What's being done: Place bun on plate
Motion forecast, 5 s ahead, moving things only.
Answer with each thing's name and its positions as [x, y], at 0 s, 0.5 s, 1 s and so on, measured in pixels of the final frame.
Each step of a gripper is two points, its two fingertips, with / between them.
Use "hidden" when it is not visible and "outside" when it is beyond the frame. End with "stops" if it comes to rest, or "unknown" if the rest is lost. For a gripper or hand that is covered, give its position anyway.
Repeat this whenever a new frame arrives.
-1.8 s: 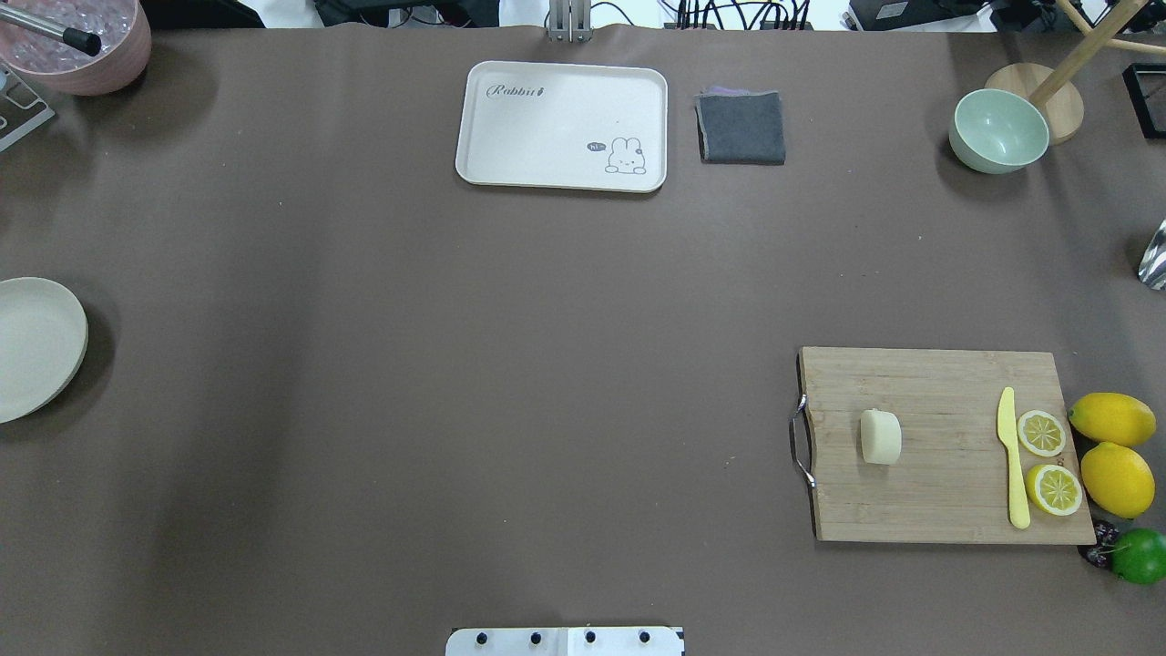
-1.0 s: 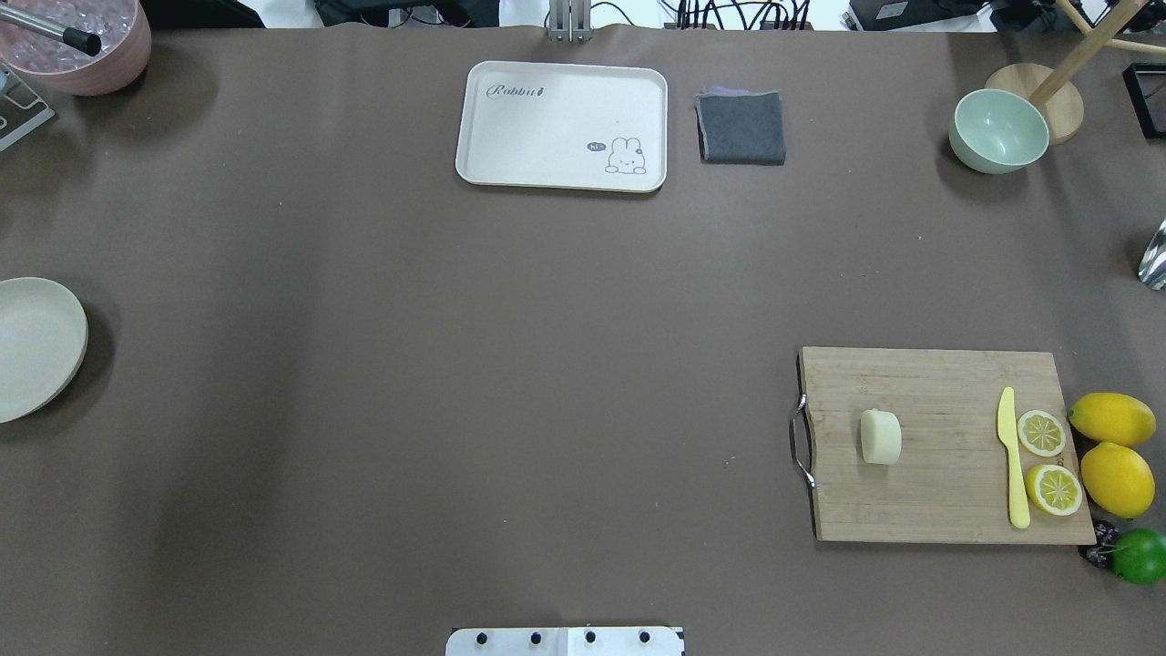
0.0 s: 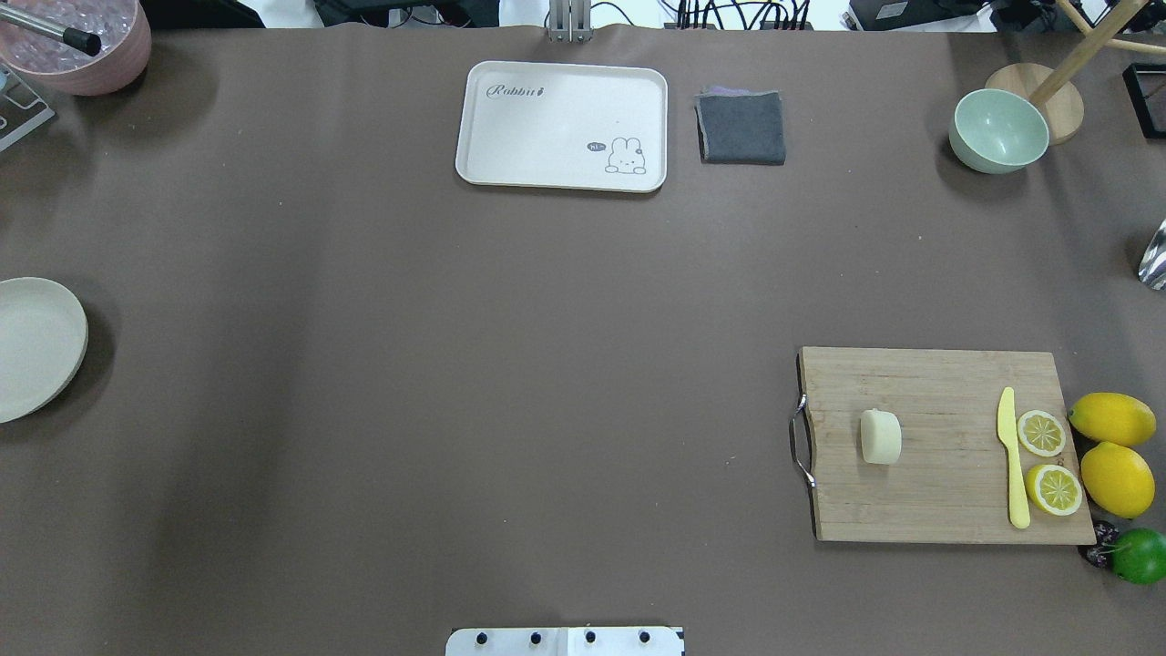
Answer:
round white plate: [7, 352] [7, 352] [7, 352] [7, 352] [7, 352] [7, 352] [7, 352] [7, 352] [5, 359] [26, 346] [63, 294]
robot's right gripper: outside outside outside outside outside outside [1155, 217]/outside [1132, 217]/outside [1129, 216]/outside [1129, 212]/outside [1118, 213]/outside

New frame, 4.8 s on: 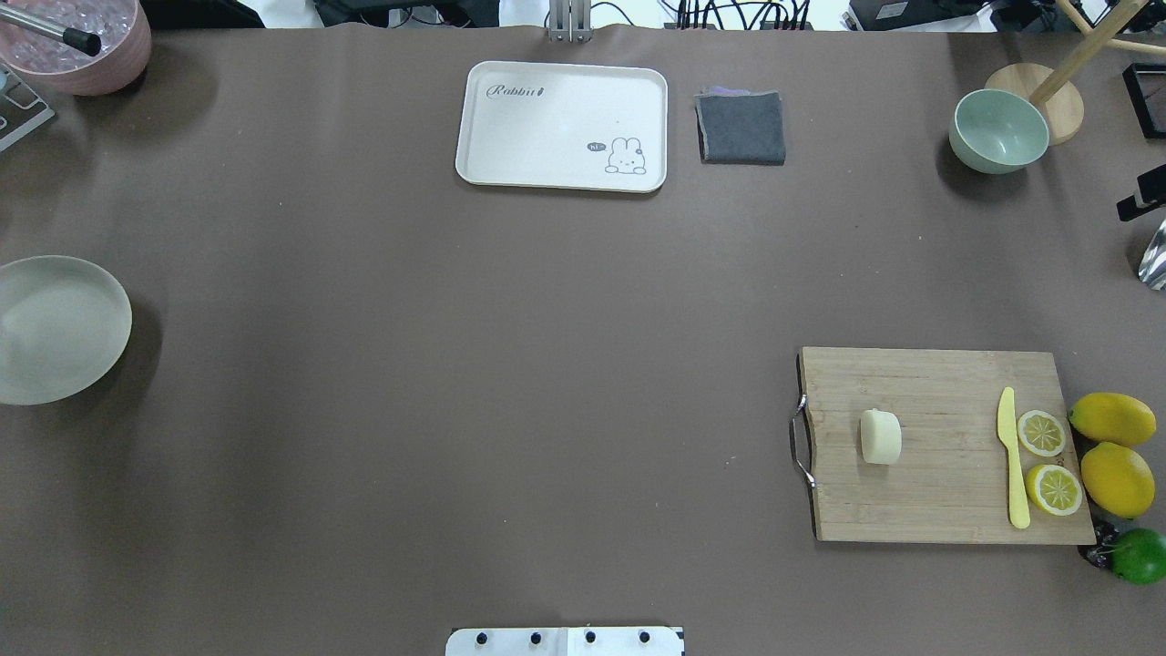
round white plate: [46, 330] [100, 264] [241, 235] [403, 244] [509, 294] [554, 367] [559, 375] stops
white steamed bun: [880, 436] [880, 436] [880, 436] [880, 436] [880, 436] [880, 436] [880, 436] [880, 436] [880, 436] [871, 427] [856, 411]
robot's left gripper: outside [12, 244]/[15, 244] [169, 236]/[171, 235] [332, 247]/[335, 246] [439, 308]/[442, 307] [481, 379]/[484, 378] [468, 379]/[501, 369] [411, 315]/[472, 292] [395, 293]/[457, 271] [383, 289]/[445, 267] [308, 239]/[373, 230]
robot's right gripper: [1127, 212]/outside [1092, 215]/[1162, 215] [982, 224]/[1053, 223] [886, 283]/[958, 290] [853, 347]/[923, 354] [850, 367]/[920, 372] [842, 377]/[912, 380] [842, 404]/[911, 411] [853, 431]/[921, 436] [869, 424]/[892, 427] [831, 389]/[839, 390]

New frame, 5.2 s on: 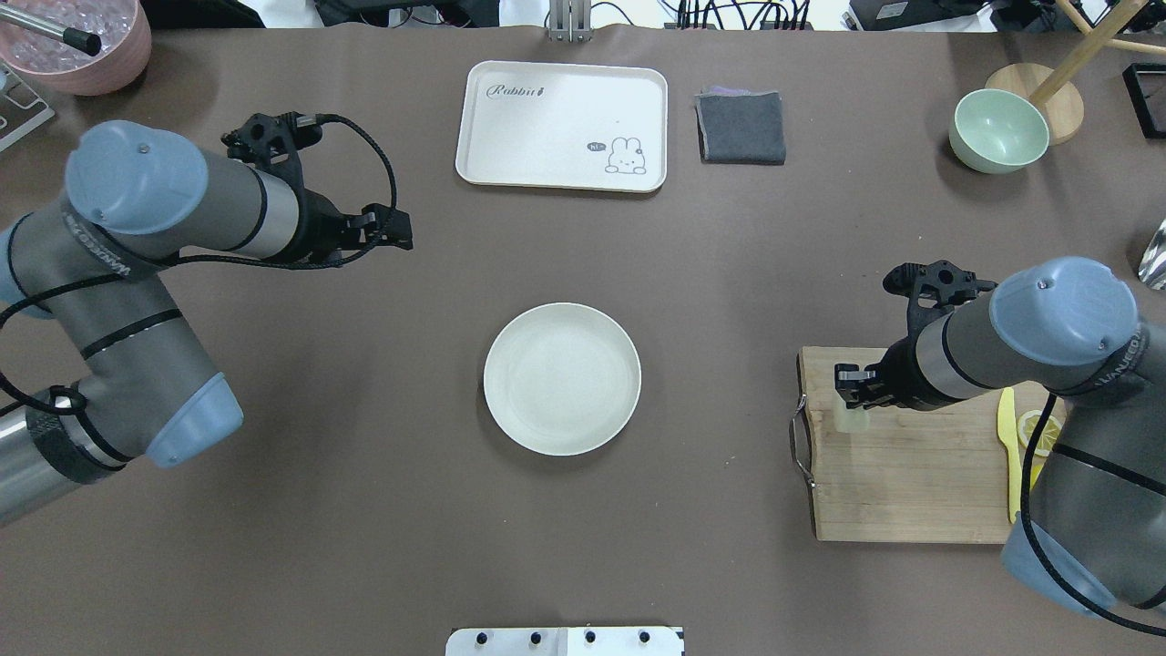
white steamed bun: [851, 406] [712, 379] [627, 365] [581, 365] [566, 371] [525, 378] stops
robot's left gripper: [259, 217]/[325, 213] [119, 187]/[188, 197] [39, 185]/[111, 196] outside/[56, 213] outside/[44, 217] outside/[43, 222] outside outside outside outside outside
robot's right gripper: [795, 380]/[801, 381] [684, 369]/[690, 369] [603, 348]/[609, 348] [583, 360]/[589, 360] [554, 361]/[591, 363] [540, 352]/[609, 356] [675, 290]/[751, 294] [942, 235]/[1019, 228] outside outside outside

